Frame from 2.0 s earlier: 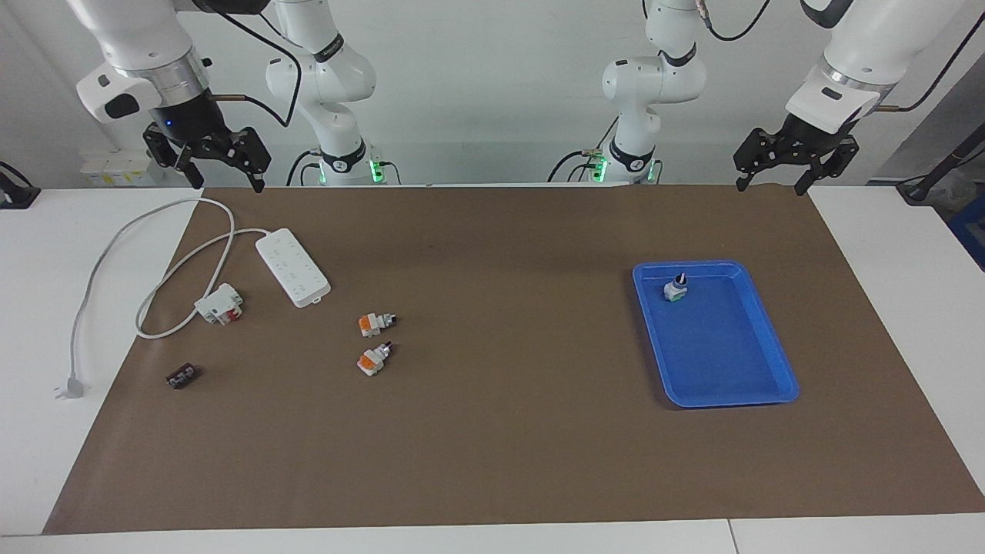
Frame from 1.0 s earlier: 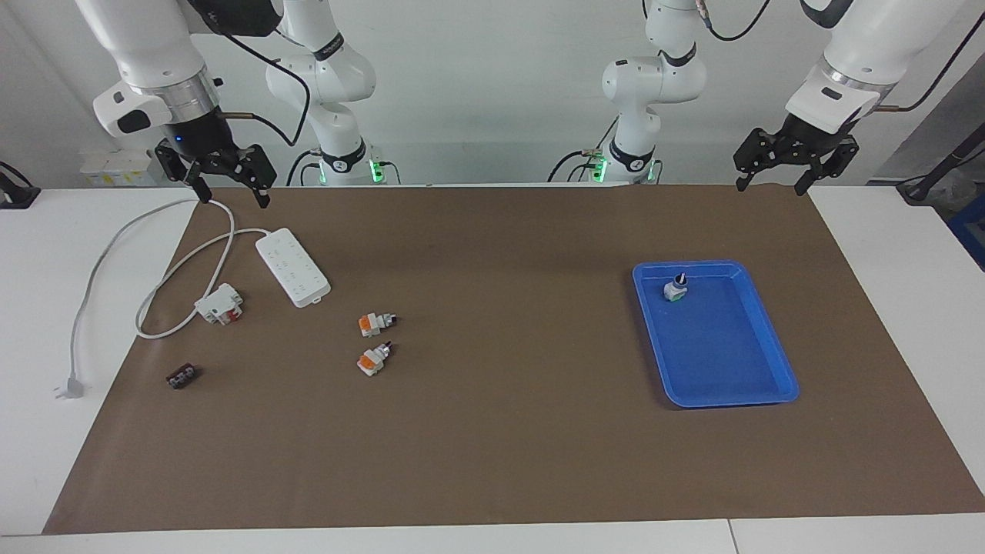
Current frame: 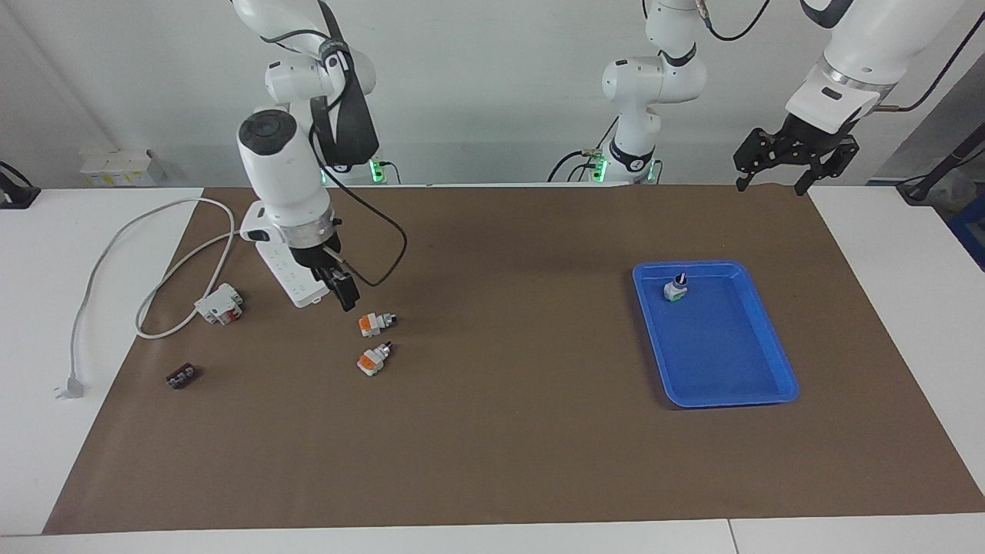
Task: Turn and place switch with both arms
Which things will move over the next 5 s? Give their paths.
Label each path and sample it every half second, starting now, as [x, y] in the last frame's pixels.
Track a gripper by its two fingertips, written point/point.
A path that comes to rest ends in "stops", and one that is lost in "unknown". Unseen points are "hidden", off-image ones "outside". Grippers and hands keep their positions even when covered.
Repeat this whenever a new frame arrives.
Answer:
white and orange rotary switch: [375, 323] [375, 323] [375, 323] [375, 323] [375, 322] [375, 319] [386, 312] [431, 294] [508, 256] [532, 238] [541, 218]
robot's left gripper: [743, 187]/[798, 190] [743, 187]/[798, 190] [743, 187]/[798, 190] [743, 187]/[798, 190] [742, 187]/[797, 190] [739, 187]/[792, 191] [742, 189]/[781, 193] [707, 180]/[744, 190] [674, 182]/[706, 191] [627, 204]/[646, 200] [605, 223]/[619, 214]
robot's right gripper: [313, 278]/[341, 305] [351, 288]/[375, 318] [355, 297]/[377, 326] [358, 299]/[378, 327] [363, 304]/[380, 332] [367, 312]/[376, 328] [378, 311]/[384, 325] [421, 297]/[423, 314] [508, 255]/[509, 272] [540, 224]/[540, 243] [545, 206]/[548, 223]

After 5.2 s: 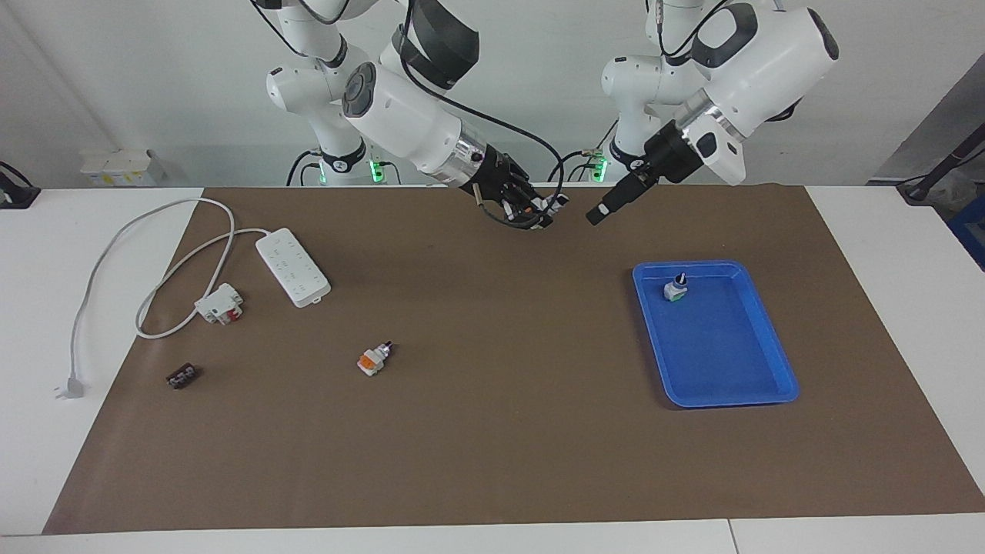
robot's left gripper: [595, 220]/[608, 210] [573, 212]/[588, 201] [572, 206]/[585, 197] [568, 204]/[581, 196] [565, 198]/[572, 191] [568, 201]/[573, 194] [566, 210]/[571, 202] [564, 205]/[568, 196] stops

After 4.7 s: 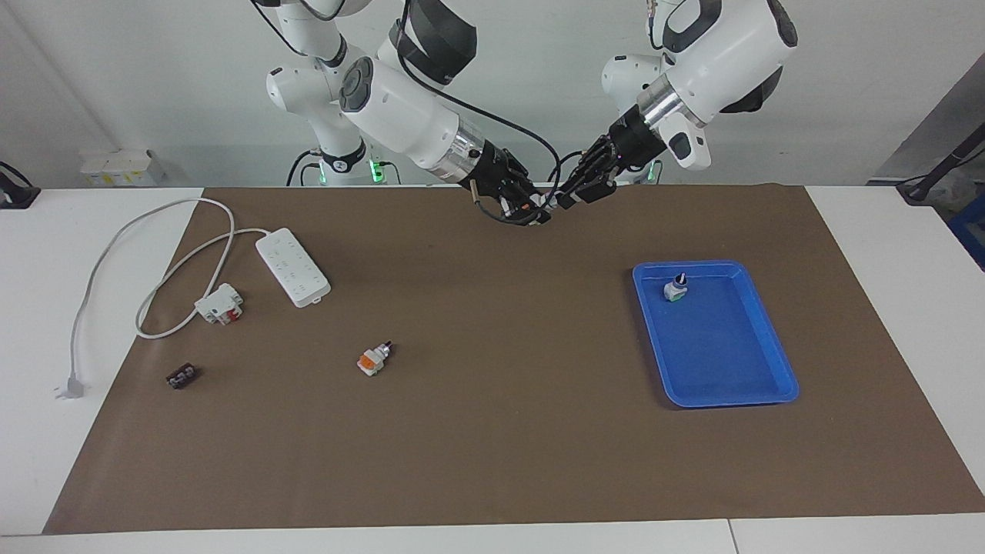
white and orange rotary switch: [543, 208] [543, 208] [543, 208] [544, 207] [545, 206] [546, 206] [546, 206] [546, 206] [551, 212] [583, 232] [641, 249]
robot's left gripper: [563, 204]/[564, 193] [563, 202]/[564, 195] [564, 200]/[565, 197] [563, 199]/[565, 198] [561, 196]/[565, 198] [560, 191]/[565, 194] [559, 191]/[564, 194] [559, 191]/[564, 194] [558, 191]/[562, 195] [590, 212]/[594, 215] [650, 233]/[654, 236]
robot's right gripper: [543, 202]/[547, 219] [543, 202]/[547, 219] [543, 202]/[547, 219] [544, 201]/[548, 218] [545, 200]/[549, 217] [547, 199]/[551, 216] [547, 199]/[551, 217] [547, 199]/[551, 217] [543, 201]/[548, 218] [498, 171]/[515, 202] [426, 204]/[459, 222]

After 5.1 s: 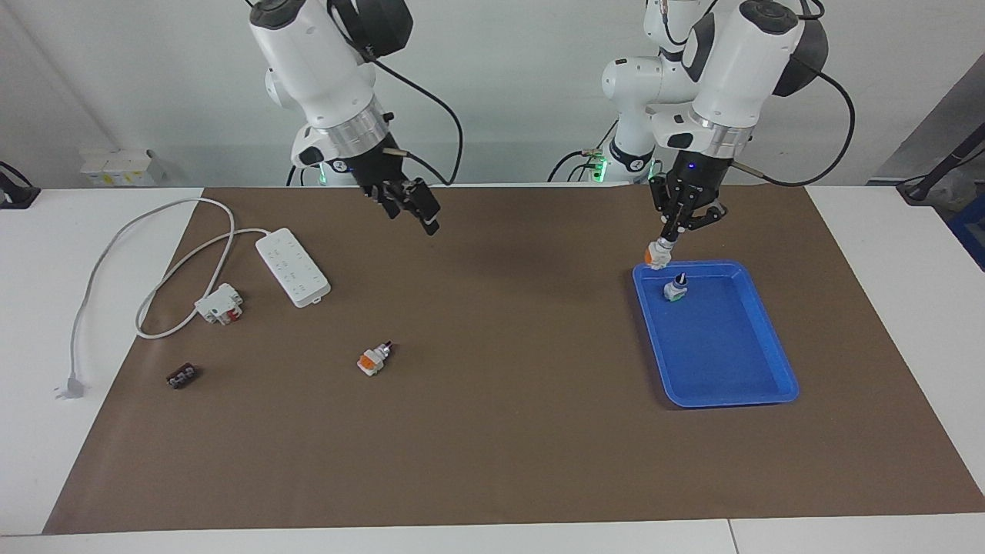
white and orange rotary switch: [659, 252] [691, 268] [712, 283] [708, 304] [693, 305] stops
robot's left gripper: [669, 236]/[674, 238] [699, 248]/[703, 251] [718, 266]/[722, 269] [715, 290]/[716, 294] [700, 294]/[700, 297] [694, 292]/[694, 297] [695, 268]/[711, 295] [685, 251]/[729, 267] [697, 232]/[749, 237] [714, 197]/[771, 203] [723, 190]/[781, 197]
robot's right gripper: [396, 217]/[432, 232] [318, 227]/[365, 235] [272, 222]/[324, 224] [256, 215]/[310, 217] [204, 196]/[261, 201] [190, 194]/[246, 200] [194, 190]/[250, 196] stops

